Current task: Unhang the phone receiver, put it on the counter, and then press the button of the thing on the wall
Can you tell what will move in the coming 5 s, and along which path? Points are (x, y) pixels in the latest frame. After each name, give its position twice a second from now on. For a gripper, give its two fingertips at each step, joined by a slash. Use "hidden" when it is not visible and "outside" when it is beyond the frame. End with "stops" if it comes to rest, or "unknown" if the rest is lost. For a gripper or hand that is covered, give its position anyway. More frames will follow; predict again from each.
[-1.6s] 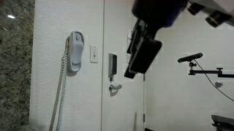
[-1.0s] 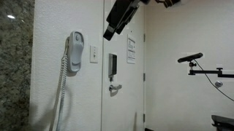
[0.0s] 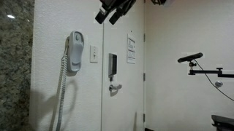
gripper: (110, 22)/(99, 21) (106, 18)/(94, 10) (100, 24)/(88, 16) (96, 26)/(91, 22) (95, 25)/(94, 24) (95, 25)/(94, 25) (93, 21)/(92, 21) (92, 21)/(91, 21) (90, 21)/(90, 21) (89, 22)/(89, 21) (85, 21)/(85, 21)

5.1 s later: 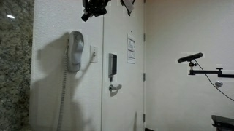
gripper: (83, 20)/(83, 20) (81, 18)/(81, 18) (81, 18)/(81, 18) (81, 18)/(81, 18) (84, 21)/(83, 21) (87, 25)/(86, 25) (86, 24)/(86, 24) (83, 29)/(82, 29) (80, 32)/(79, 31) (80, 33)/(80, 33) (82, 36)/(82, 36)

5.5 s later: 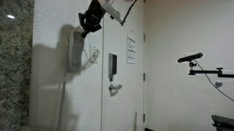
gripper: (83, 37)/(83, 37) (83, 37)/(83, 37) (83, 37)/(83, 37) (82, 37)/(82, 37) (78, 36)/(78, 36) (77, 37)/(76, 37) (78, 40)/(78, 39) stops

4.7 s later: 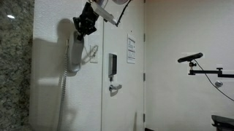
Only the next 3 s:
gripper: (79, 40)/(79, 40) (79, 40)/(79, 40) (79, 40)/(79, 40) (78, 43)/(78, 43) (82, 44)/(81, 44) (96, 41)/(96, 41) (111, 43)/(111, 43)

